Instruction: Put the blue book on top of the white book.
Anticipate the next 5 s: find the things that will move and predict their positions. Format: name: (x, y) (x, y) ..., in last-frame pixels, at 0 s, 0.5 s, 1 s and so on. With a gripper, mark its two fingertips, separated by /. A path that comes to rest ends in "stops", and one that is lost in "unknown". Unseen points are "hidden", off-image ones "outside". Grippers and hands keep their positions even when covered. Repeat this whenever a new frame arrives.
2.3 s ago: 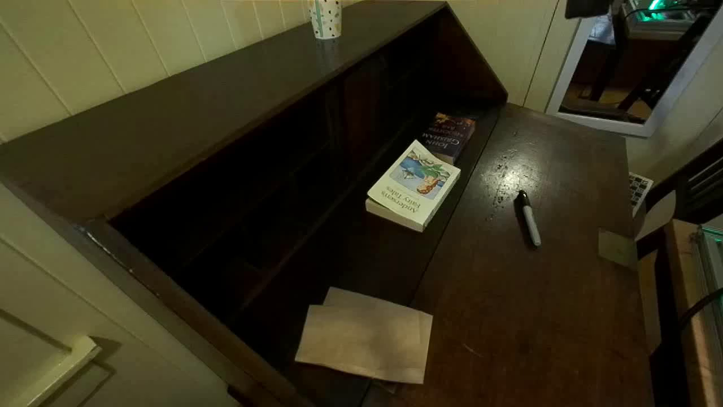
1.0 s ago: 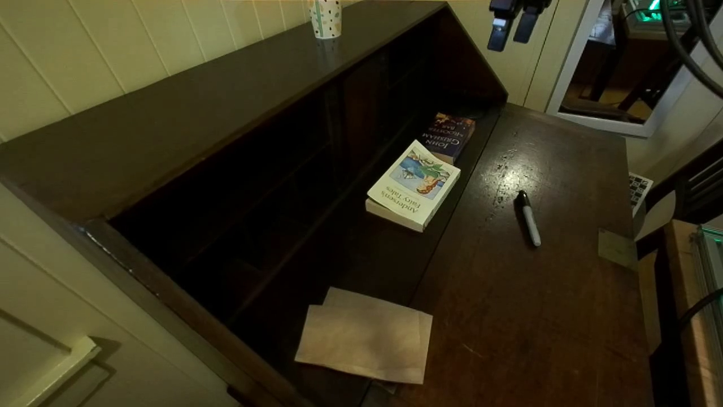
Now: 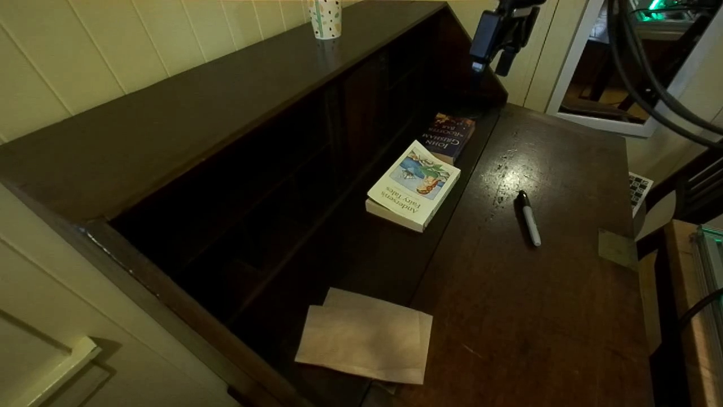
gripper: (502, 74)/(478, 84) (483, 107)/(461, 121) (473, 114)/(453, 132) (463, 121)/(446, 140) (458, 129)/(440, 149) (455, 136)/(438, 156) (448, 141)/(438, 152) (446, 145)/(443, 148) (446, 126)/(433, 138) (446, 119)/(427, 137) (440, 119)/(423, 136)

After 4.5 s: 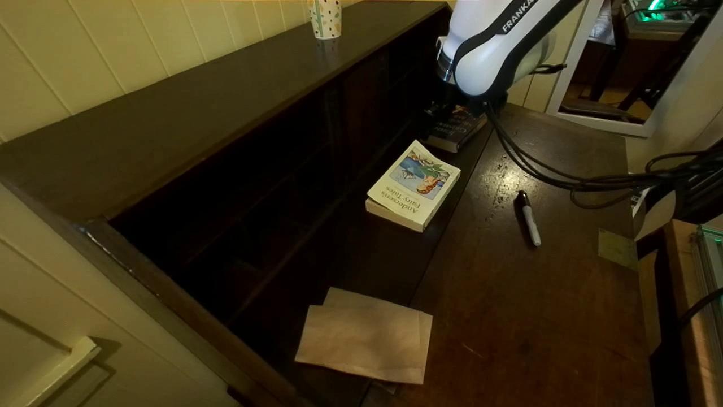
dark blue paperback book: (456, 129) (457, 128) (457, 126) (459, 125) (465, 124) (462, 120) (448, 122) (436, 131) (433, 142) (431, 154) (428, 166)
gripper: (445, 119)/(426, 137) (440, 120)/(423, 136) (431, 121)/(423, 128) (433, 121)/(429, 124) (439, 120)/(435, 123) (438, 108)/(434, 111) (424, 106)/(419, 109) (411, 114)/(406, 118) (411, 116)/(406, 119) (404, 134)/(399, 138) (397, 149)/(392, 153)

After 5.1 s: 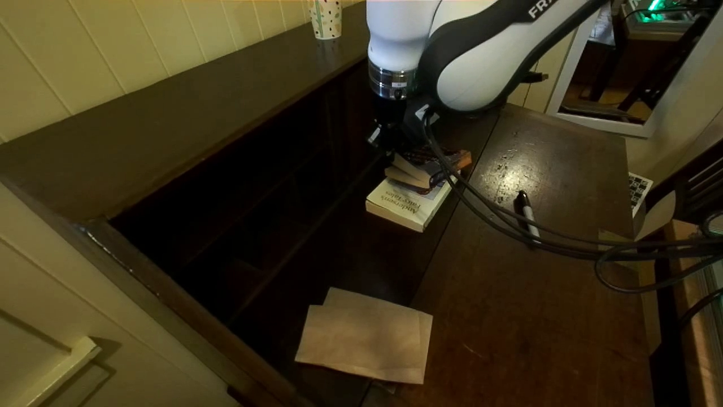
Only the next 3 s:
dark blue paperback book: (428, 167) (425, 175) (420, 181) stops
gripper: (396, 152)/(392, 155) (393, 167)/(388, 171) (387, 176)/(382, 180) (384, 179)/(379, 183) (385, 176)/(373, 185) (394, 153)/(365, 172) (426, 121)/(390, 139)

